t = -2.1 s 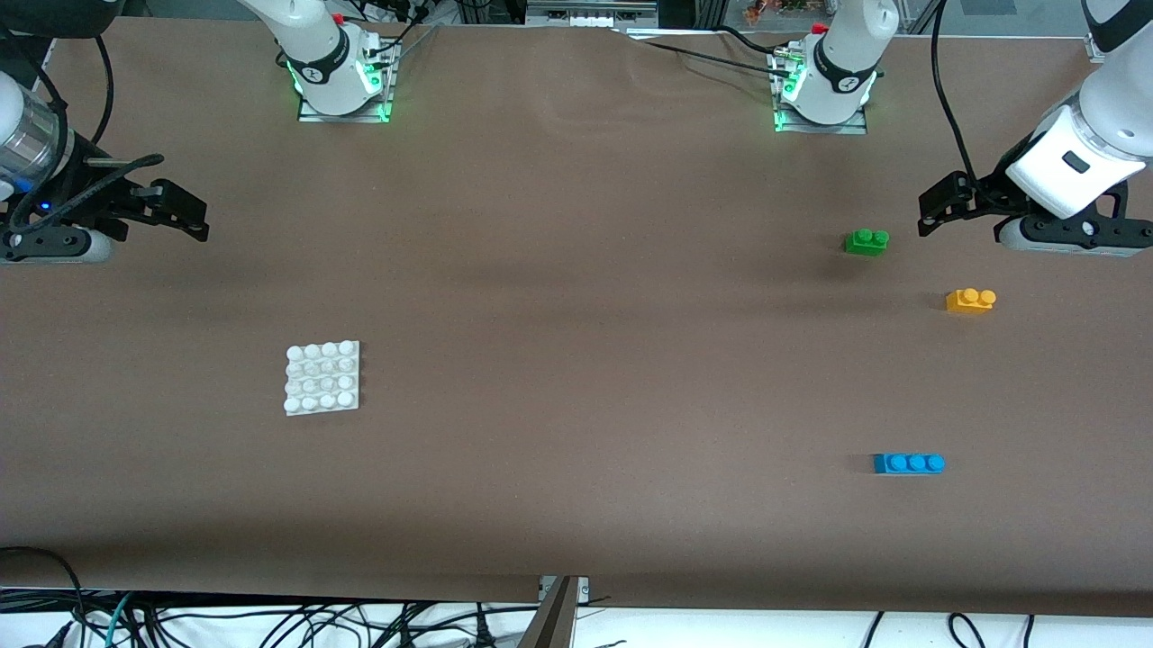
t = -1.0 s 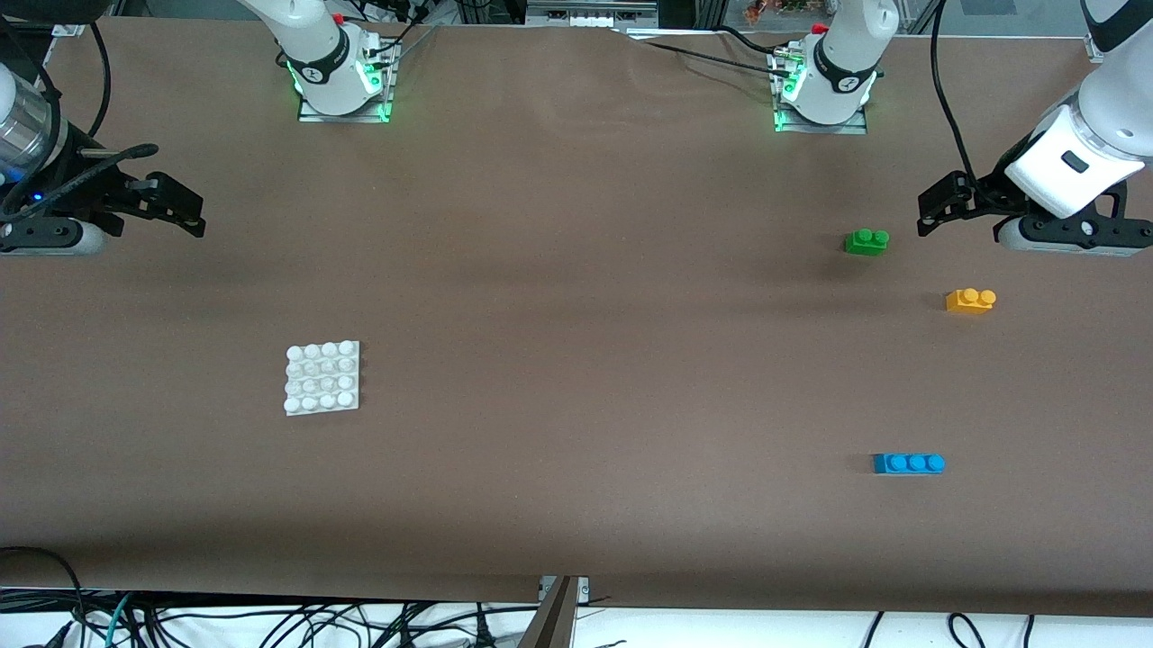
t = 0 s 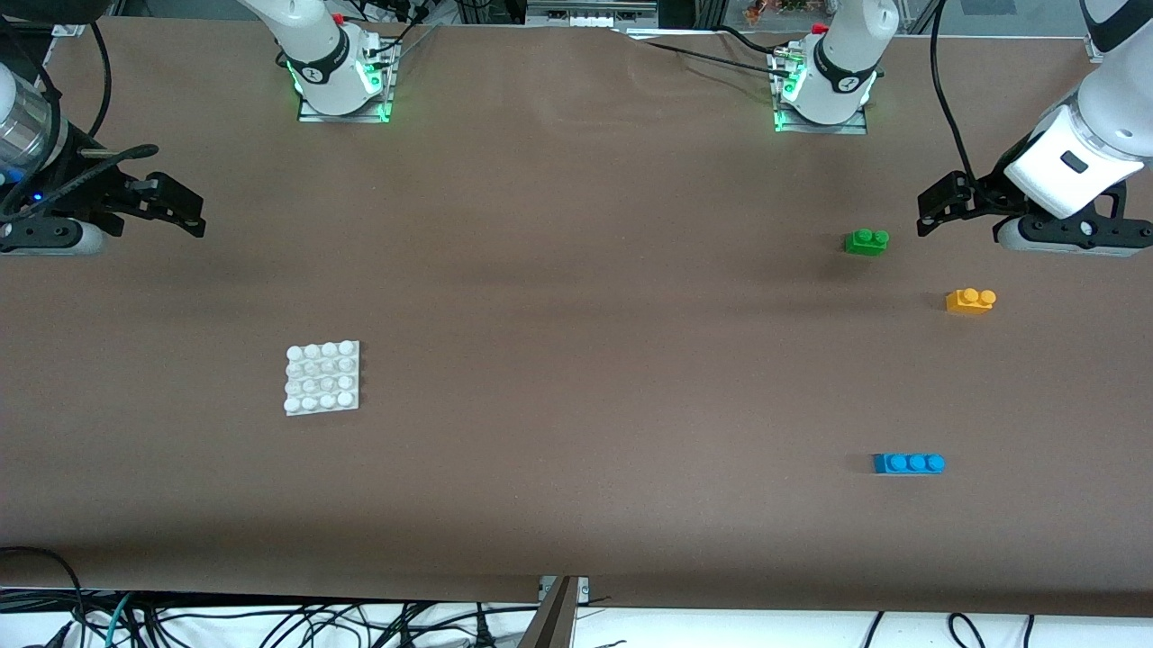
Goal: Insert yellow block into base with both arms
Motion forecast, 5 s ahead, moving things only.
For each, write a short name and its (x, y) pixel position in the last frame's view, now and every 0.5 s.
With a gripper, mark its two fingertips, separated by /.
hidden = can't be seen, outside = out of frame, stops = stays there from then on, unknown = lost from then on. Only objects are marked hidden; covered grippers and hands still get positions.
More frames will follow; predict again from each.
robot's right gripper: (124, 229)/(198, 230) (124, 229)/(198, 230) (124, 229)/(198, 230) (124, 229)/(198, 230) (124, 229)/(198, 230) (124, 229)/(198, 230) (124, 229)/(197, 230) (122, 235)/(196, 235) (123, 238)/(196, 239) (170, 282)/(237, 283) (235, 332)/(291, 331)

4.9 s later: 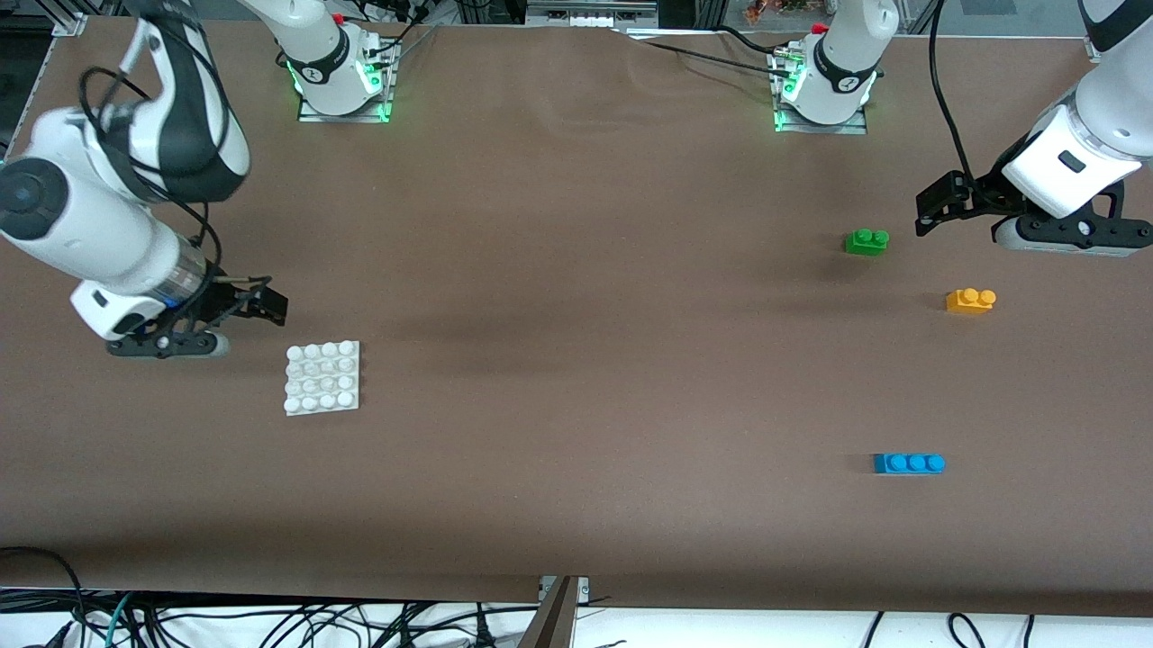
white studded base: (322, 376) (322, 376) (322, 376) (322, 376) (322, 376) (322, 376) (323, 376) (324, 378) (331, 379) (352, 381) (391, 380)
robot's right gripper: (220, 320)/(279, 320) (244, 353)/(296, 351) (247, 364)/(295, 366) (258, 377)/(304, 380) (272, 380)/(317, 384) (269, 382)/(314, 385) (272, 381)/(315, 385) (287, 384)/(319, 386) (291, 385)/(321, 387) (316, 387)/(344, 389) (355, 387)/(383, 391)

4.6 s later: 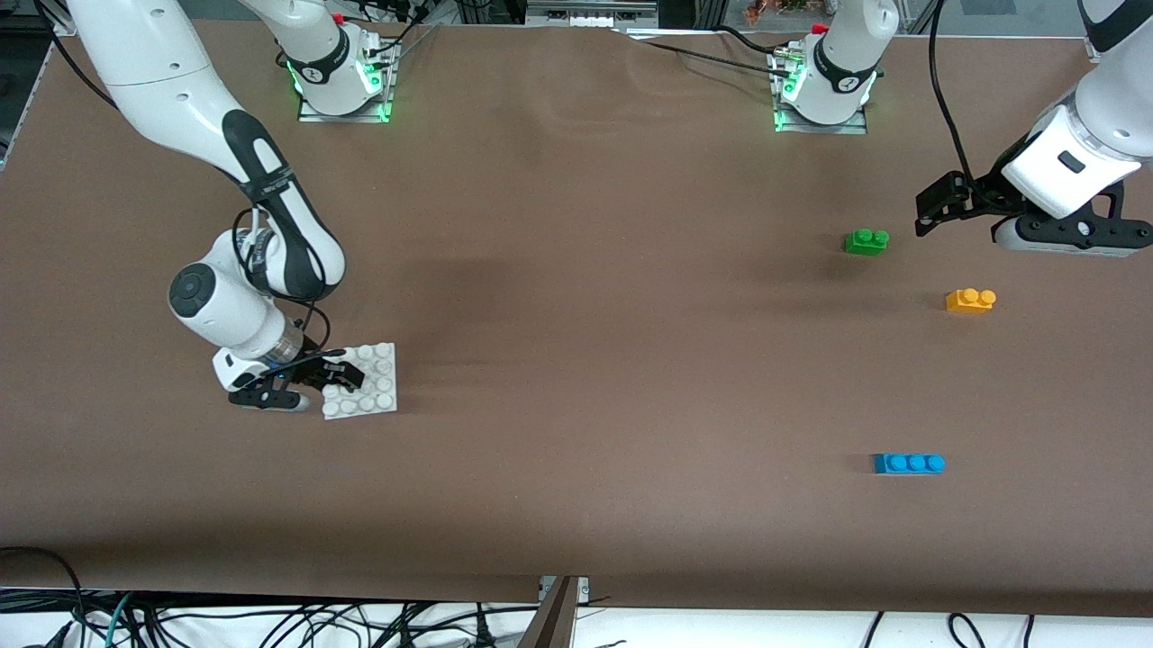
white studded base: (358, 382) (403, 379) (447, 376) (490, 373) (528, 369) (570, 366) (610, 352) (618, 348) stops
robot's right gripper: (325, 387)/(353, 389) (366, 387)/(394, 391) (407, 387)/(435, 390) (457, 377)/(486, 380) (493, 373)/(521, 377) (538, 369)/(566, 373) (580, 351)/(608, 355) (592, 346)/(620, 351) (590, 346)/(621, 350) (553, 354)/(600, 365) (381, 337)/(437, 345)

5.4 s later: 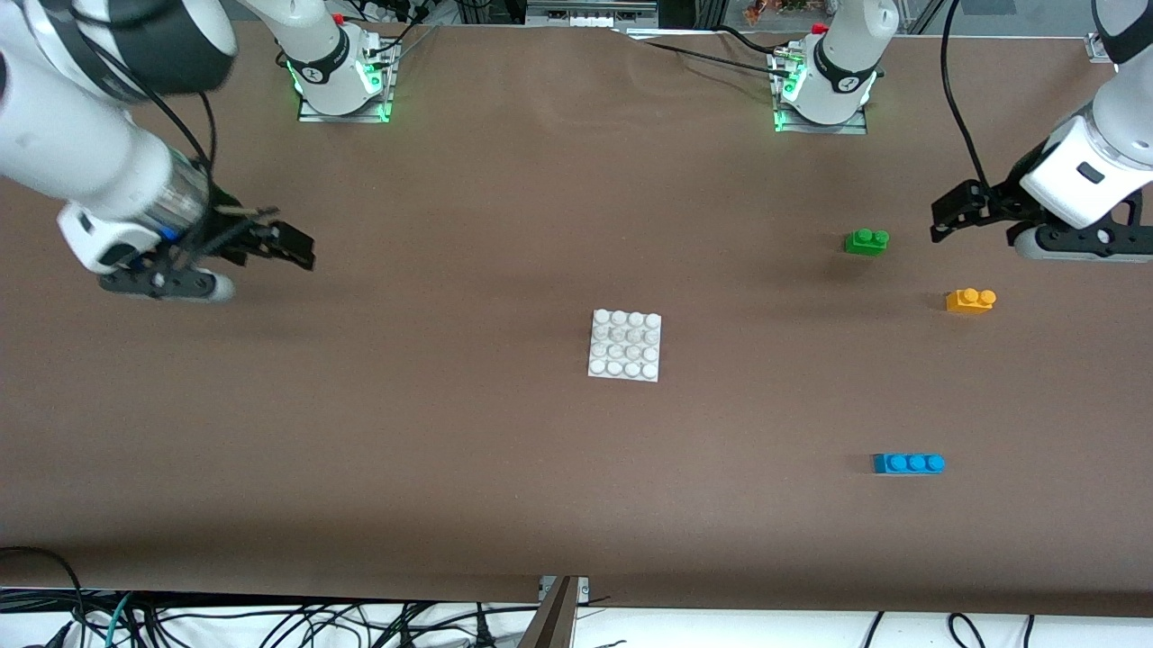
yellow block: (971, 301) (971, 301) (971, 301) (971, 301) (971, 301) (971, 301) (969, 301) (965, 301) (951, 302) (936, 304) (854, 291)
robot's left gripper: (936, 235)/(1006, 237) (988, 270)/(1057, 268) (991, 293)/(1057, 296) (981, 294)/(1037, 301) (959, 304)/(1010, 312) (953, 304)/(1001, 311) (947, 296)/(995, 303) (949, 298)/(982, 303) (954, 306)/(989, 312) (923, 299)/(962, 309) (838, 284)/(879, 292)
robot's right gripper: (246, 260)/(307, 264) (185, 236)/(250, 239) (148, 230)/(216, 229) (148, 217)/(217, 213) (139, 219)/(208, 217) (130, 223)/(199, 222) (129, 227)/(198, 226) stops

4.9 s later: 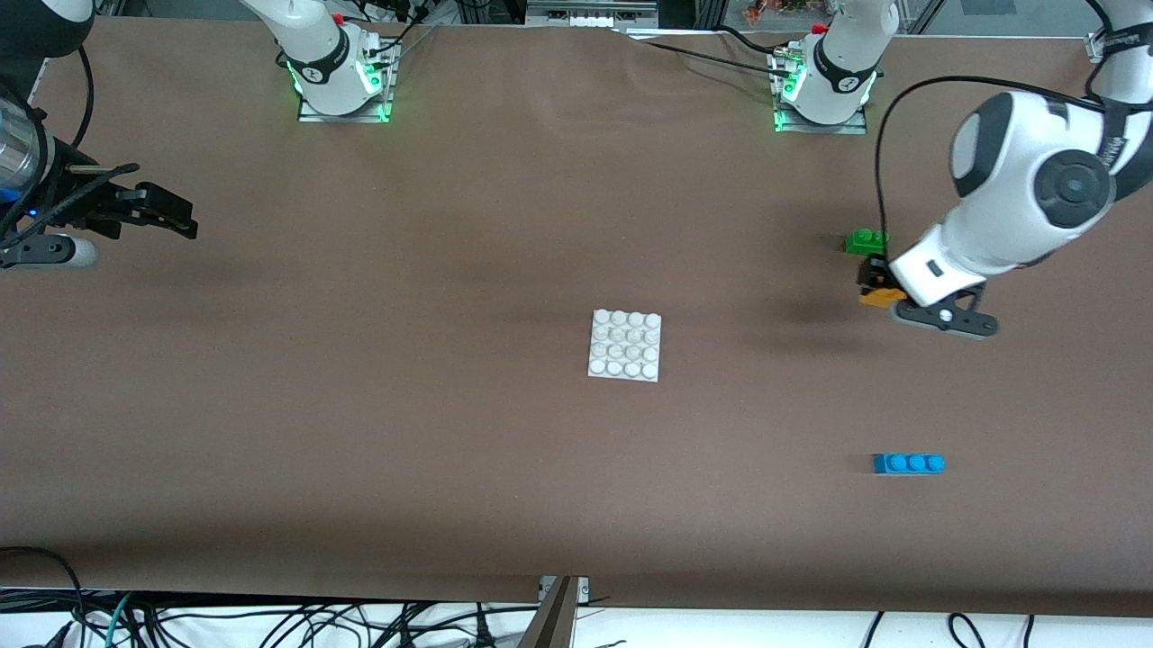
yellow block: (885, 293) (775, 285) (656, 297) (646, 309) (636, 320) (627, 331) stops
robot's left gripper: (868, 289)/(908, 297) (760, 280)/(800, 287) (648, 289)/(686, 294) (614, 319)/(648, 325) (618, 330)/(651, 336) (611, 328)/(644, 334) (609, 329)/(642, 332) (597, 329)/(644, 332) (640, 301)/(697, 299) (760, 260)/(828, 258) (889, 246)/(959, 250)

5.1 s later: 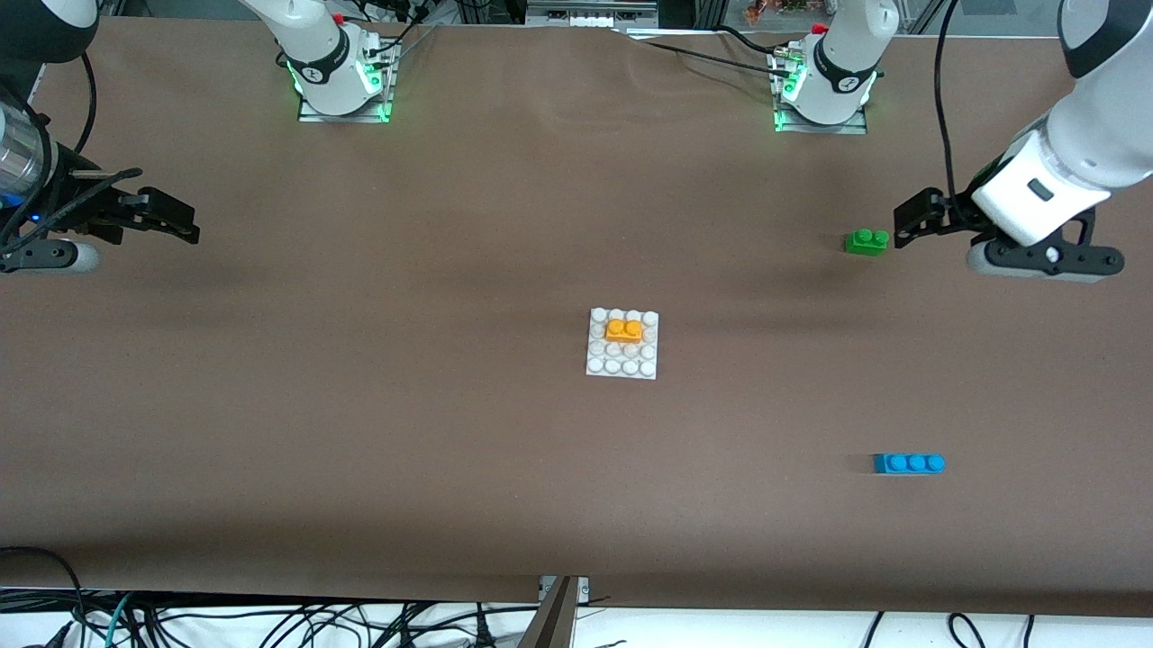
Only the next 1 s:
robot's left gripper: (900, 240)/(971, 246) (944, 234)/(1013, 235) (943, 231)/(1013, 231)

